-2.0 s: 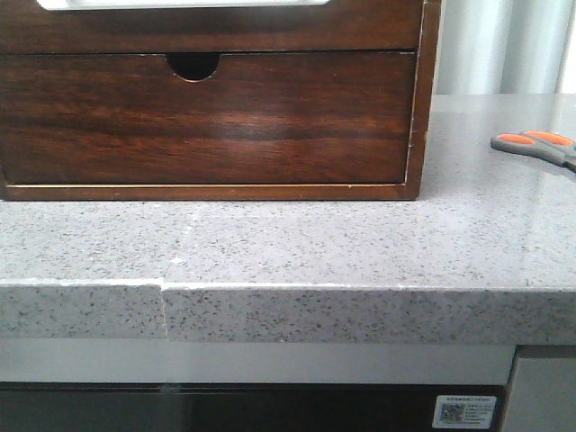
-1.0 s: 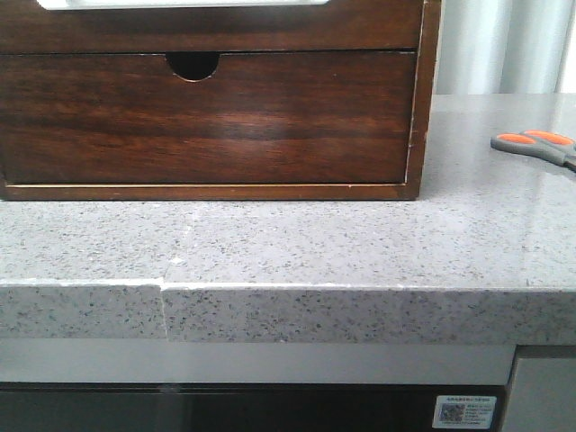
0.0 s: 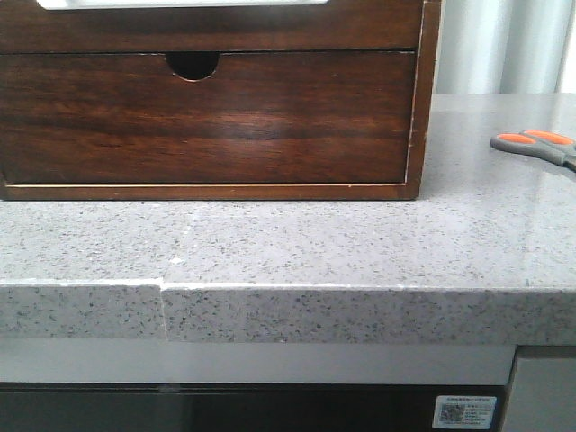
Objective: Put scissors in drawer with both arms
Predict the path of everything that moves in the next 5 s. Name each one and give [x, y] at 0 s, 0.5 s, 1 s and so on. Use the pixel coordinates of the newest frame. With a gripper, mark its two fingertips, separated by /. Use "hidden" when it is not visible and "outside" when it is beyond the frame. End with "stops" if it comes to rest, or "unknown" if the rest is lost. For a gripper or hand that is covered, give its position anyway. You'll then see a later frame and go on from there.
dark wooden drawer with white handle: [209, 25] [209, 25] [209, 25] [209, 25] [209, 25] [209, 25] [209, 25] [213, 24] [222, 25] [239, 26] [243, 37]
left gripper: outside outside outside outside outside [85, 4]/[90, 0] [104, 17]/[93, 0] [85, 10]/[85, 0] [72, 4]/[79, 0] outside outside

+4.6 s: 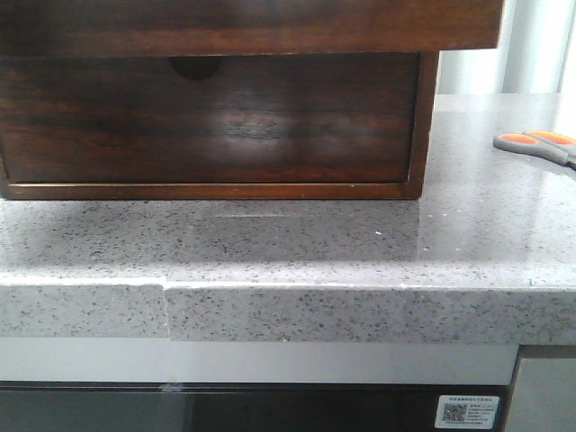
dark wooden drawer with white handle: [243, 25] [243, 40] stops
right gripper: outside outside outside outside [564, 148]/[574, 141] [556, 166]/[574, 159] [557, 166]/[572, 159] outside outside outside outside

